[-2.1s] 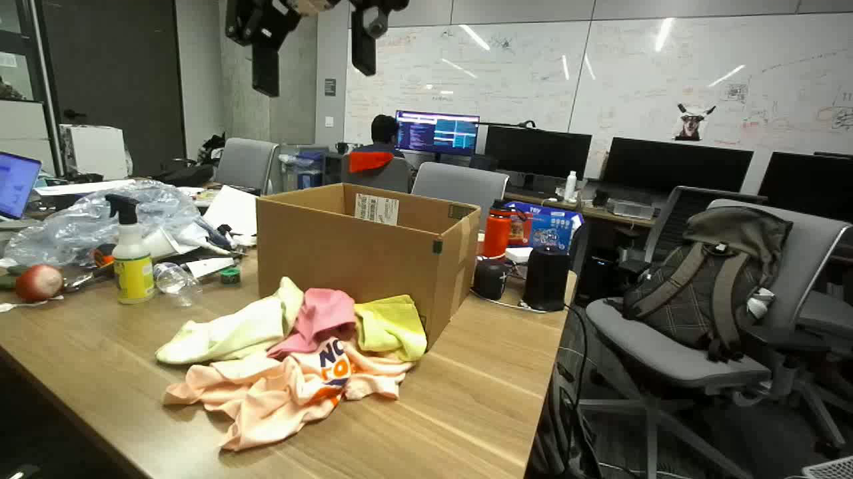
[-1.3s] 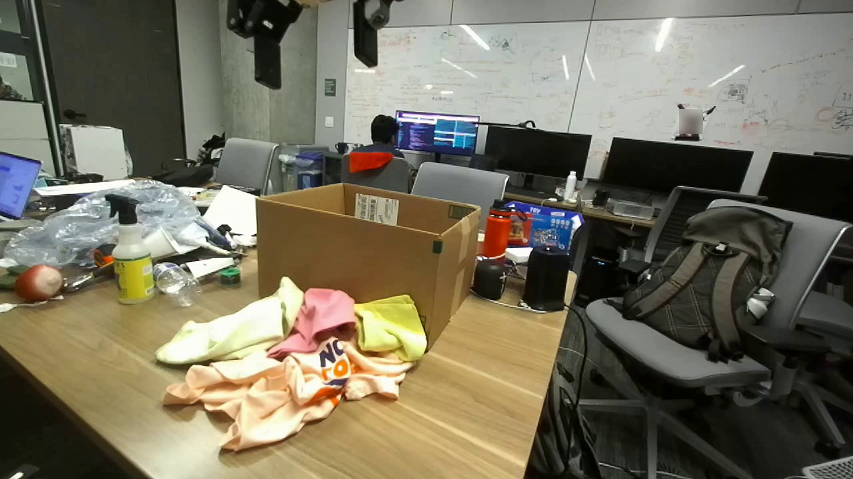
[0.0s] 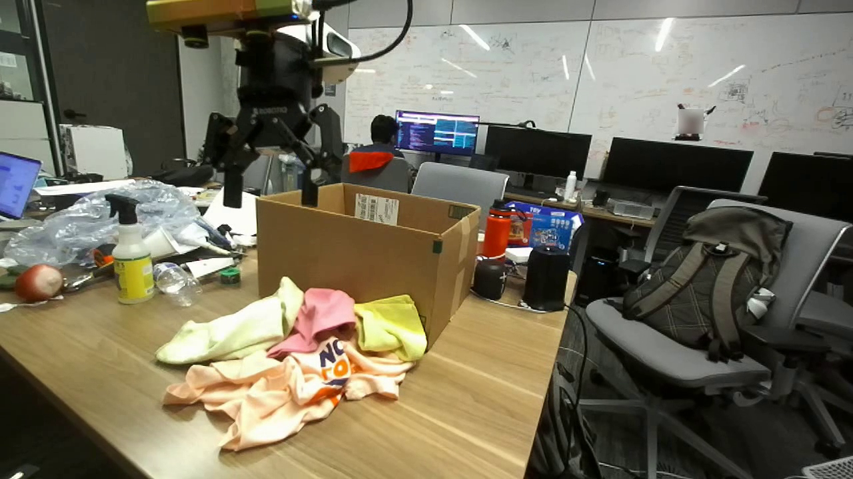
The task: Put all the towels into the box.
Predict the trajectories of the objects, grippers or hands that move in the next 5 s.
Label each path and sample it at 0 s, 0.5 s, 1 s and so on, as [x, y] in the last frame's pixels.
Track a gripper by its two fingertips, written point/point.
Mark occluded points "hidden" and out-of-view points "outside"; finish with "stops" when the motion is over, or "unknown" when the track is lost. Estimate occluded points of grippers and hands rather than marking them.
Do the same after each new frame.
gripper: [310, 204]/[238, 207] [286, 245]/[225, 245] [276, 276]/[220, 276] [314, 293]/[265, 294] [360, 302]/[316, 299] [343, 341]/[299, 334] [330, 367]/[286, 355] [333, 391]/[288, 374] [312, 404]/[265, 386] [304, 402]/[258, 387] [309, 403]/[290, 397]

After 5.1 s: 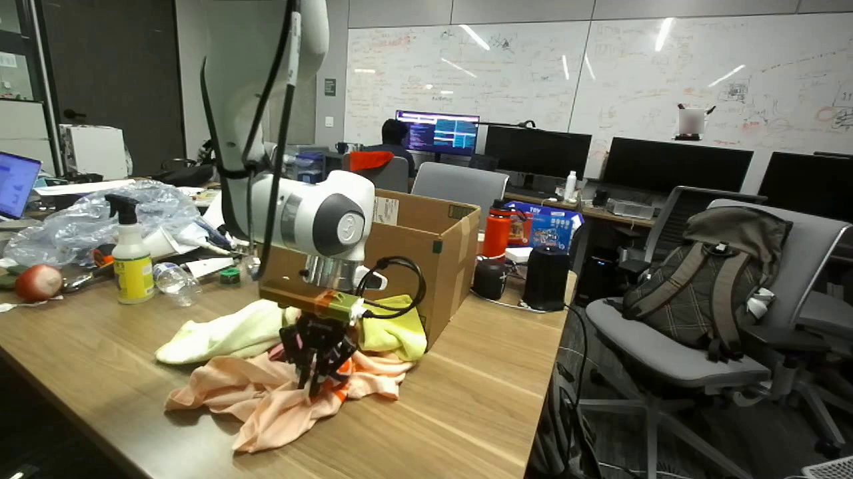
peach printed towel: [291, 389] [311, 359] [334, 323] [366, 258] [376, 230] [386, 202] [393, 179] [392, 168] [391, 158] [391, 150] hidden
bright yellow towel: [391, 329] [391, 331] [391, 335] [385, 349] stops
gripper: [313, 395]/[302, 392] [341, 315]/[339, 315] [363, 216]/[362, 216] [373, 124]/[371, 125] [386, 38]/[384, 39] [400, 37]/[399, 38] [392, 72]/[391, 73] [381, 45]/[380, 46] [385, 31]/[384, 32] [398, 52]/[389, 59] [403, 50]/[376, 71]

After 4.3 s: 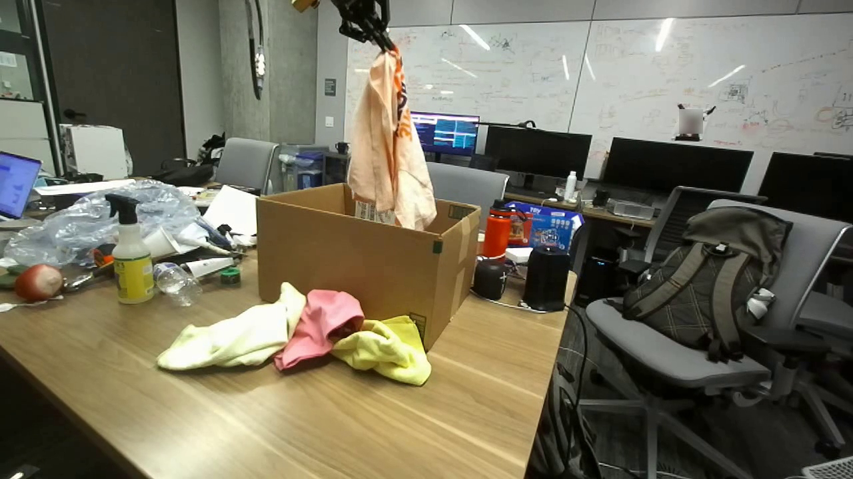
gripper: [393, 48]/[390, 51] [402, 50]/[381, 67] [406, 48]/[375, 75] [405, 34]/[371, 65] [401, 43]/[362, 67] [388, 71]/[344, 82] [373, 111]/[330, 118] [371, 169]/[330, 174] [365, 230]/[324, 231] [326, 309]/[283, 304] [305, 315]/[258, 314]

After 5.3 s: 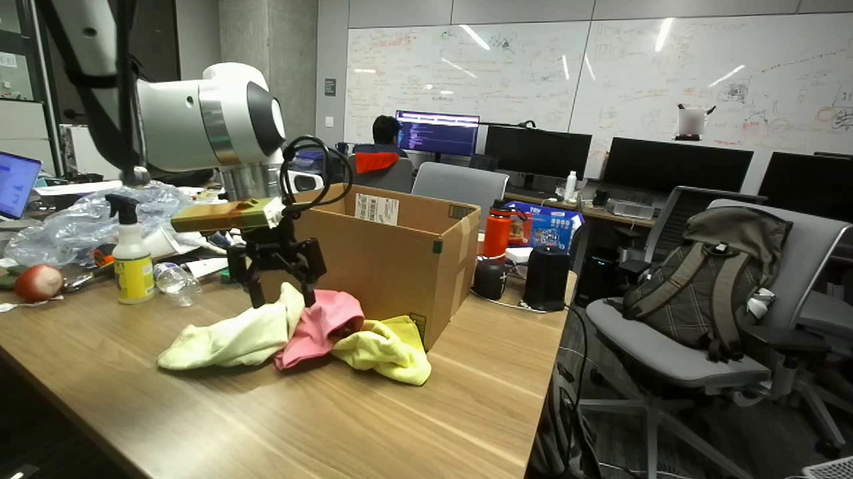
pink towel: [320, 327] [320, 327] [320, 327] [320, 327] [320, 327] [322, 329] [323, 332] [330, 323] [339, 311] [349, 298] [360, 245]
pale yellow-green towel: [239, 334] [239, 334] [239, 334] [239, 334] [239, 334] [240, 334] [241, 334] [247, 335] [255, 336] [262, 338] [270, 345]
gripper: [309, 304]/[261, 306] [314, 312]/[267, 315] [334, 309]/[291, 314] [343, 307]/[302, 313] [350, 311]/[311, 317] [370, 314]/[332, 319] [370, 319]/[342, 323] [361, 323]/[354, 324] [364, 316]/[361, 316] [374, 259]/[372, 259] [372, 176]/[370, 176]

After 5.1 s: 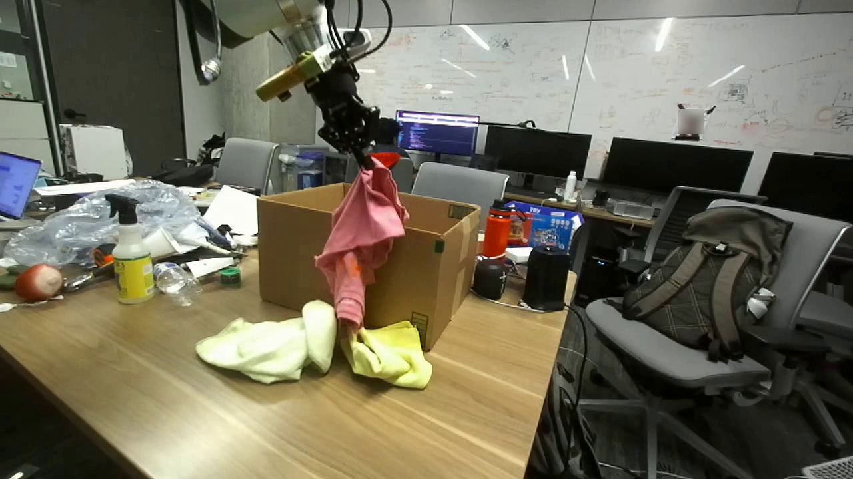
pink towel: [361, 237] [342, 211] [353, 186] [366, 161] [378, 136] [381, 151] hidden hidden hidden hidden hidden
gripper: [370, 167]/[368, 168] [352, 125]/[350, 126] [348, 83]/[346, 84] [366, 39]/[363, 40] [392, 38]/[390, 40] [397, 54]/[395, 56] [407, 56]/[386, 70] [416, 42]/[382, 67] [409, 26]/[371, 54] [372, 27]/[331, 55] [317, 75]/[271, 97]

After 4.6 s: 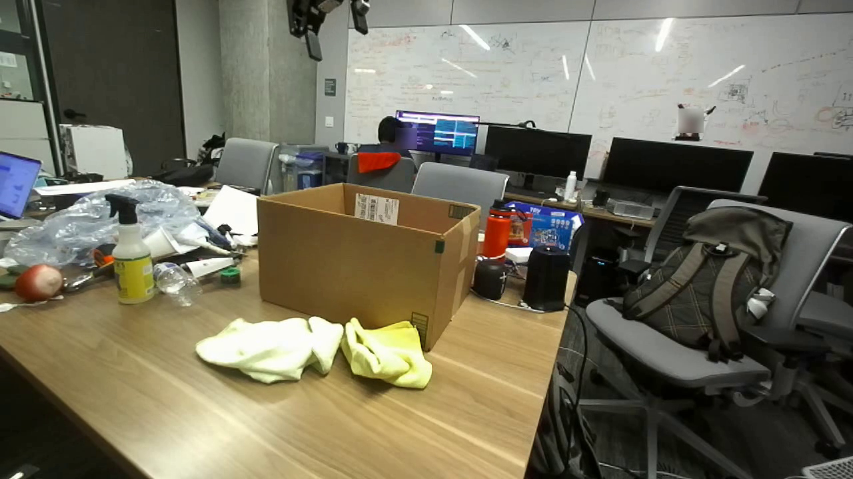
gripper: [362, 33]/[320, 59] [306, 94]/[259, 113] [276, 205]/[226, 214] [276, 264]/[228, 267] [287, 291]/[241, 289] [304, 306]/[261, 303] [317, 310]/[276, 307] [325, 317]/[287, 314] [332, 331]/[295, 328] [333, 341]/[296, 338] [331, 356]/[295, 352]

